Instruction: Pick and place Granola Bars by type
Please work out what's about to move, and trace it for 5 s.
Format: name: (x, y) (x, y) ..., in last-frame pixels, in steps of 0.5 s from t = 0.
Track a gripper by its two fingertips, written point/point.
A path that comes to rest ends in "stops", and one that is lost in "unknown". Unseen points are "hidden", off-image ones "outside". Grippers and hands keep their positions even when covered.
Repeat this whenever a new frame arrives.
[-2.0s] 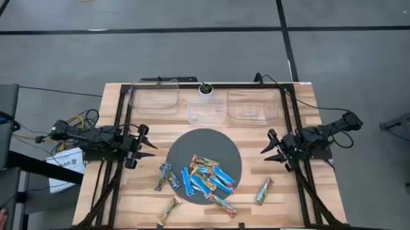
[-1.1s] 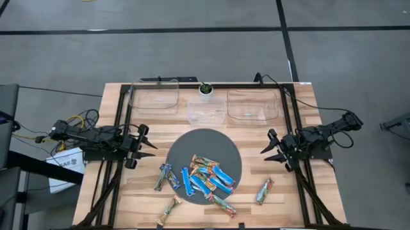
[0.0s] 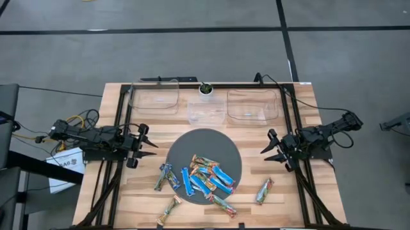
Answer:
dark blue granola bar: (163, 177) (163, 177) (163, 177) (163, 177) hidden hidden hidden hidden hidden hidden (194, 194)
robot's left gripper: (159, 148)/(157, 154) (166, 147)/(165, 153) (177, 158)/(175, 164) (161, 168)/(163, 173) (158, 178)/(161, 183) (159, 178)/(162, 183) (161, 177)/(164, 181) (161, 181)/(163, 184) (163, 185)/(164, 186) (169, 195)/(169, 195) (197, 194)/(196, 196)

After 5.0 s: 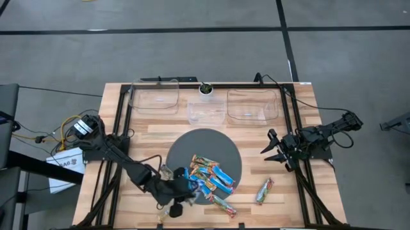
dark blue granola bar: (194, 194) (206, 179) (212, 155) (211, 116) (206, 103) (198, 106) (195, 108) (194, 109) hidden hidden (195, 113)
robot's left gripper: (197, 194)/(196, 196) (209, 185)/(209, 186) (218, 154)/(219, 156) (216, 113)/(216, 114) (211, 103)/(212, 104) (200, 106)/(201, 106) (195, 111)/(195, 111) (194, 110)/(196, 112) (194, 110)/(197, 113) (203, 114)/(205, 118) (214, 147)/(213, 152)

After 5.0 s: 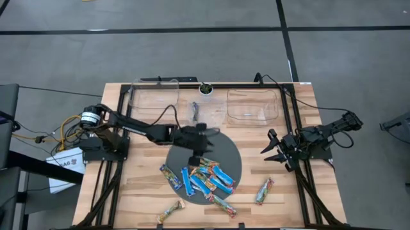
robot's left gripper: (214, 147)/(213, 152) (204, 172)/(202, 176) (184, 183)/(181, 186) (173, 181)/(170, 185) (173, 181)/(170, 185) (176, 173)/(173, 178) (176, 174)/(171, 181) (177, 174)/(173, 181) (176, 176)/(174, 179) (177, 177)/(175, 180) (193, 173)/(193, 175)

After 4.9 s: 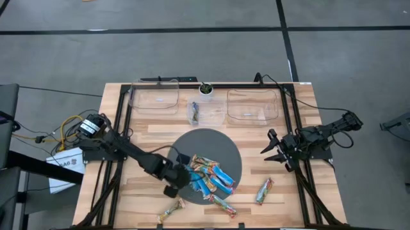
dark blue granola bar: hidden hidden (211, 134) (211, 117) (205, 110) (201, 108) (201, 110) (202, 112) hidden hidden hidden
orange and green granola bar: (206, 161) (209, 157) stops
robot's left gripper: (189, 176)/(188, 179) (211, 161)/(211, 164) (219, 128)/(220, 131) (217, 112)/(218, 115) (209, 103)/(211, 104) (201, 105)/(203, 105) (200, 106)/(203, 106) (199, 106)/(204, 106) (201, 107)/(206, 109) (215, 125)/(217, 131) (216, 162)/(215, 169)

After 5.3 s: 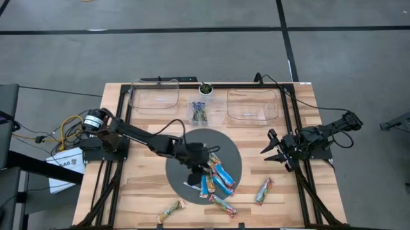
blue granola bar: hidden hidden (195, 171) (195, 171) (194, 171) hidden hidden hidden hidden (234, 151) (232, 127)
robot's left gripper: (210, 168)/(210, 174) (196, 162)/(200, 167) (196, 166)/(200, 170) (195, 163)/(200, 167) (195, 165)/(200, 169) (195, 165)/(199, 168) (199, 168)/(200, 168) (216, 169)/(217, 169) (236, 160)/(236, 161) (238, 150)/(238, 151) (234, 123)/(234, 124)

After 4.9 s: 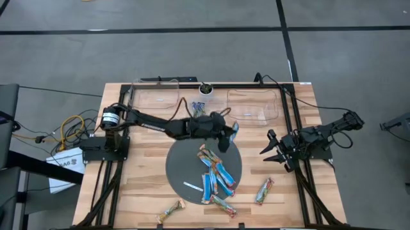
blue granola bar: (233, 133) (227, 110) (221, 105) (212, 106) (210, 108) (211, 109) stops
robot's left gripper: (236, 129)/(236, 130) (228, 105)/(229, 106) (224, 103)/(224, 103) (213, 104)/(214, 104) (212, 107)/(213, 108) (211, 106)/(213, 107) (215, 106)/(218, 107) (230, 131)/(230, 134) (223, 158)/(221, 163) (195, 177)/(194, 182) (172, 194)/(171, 199)

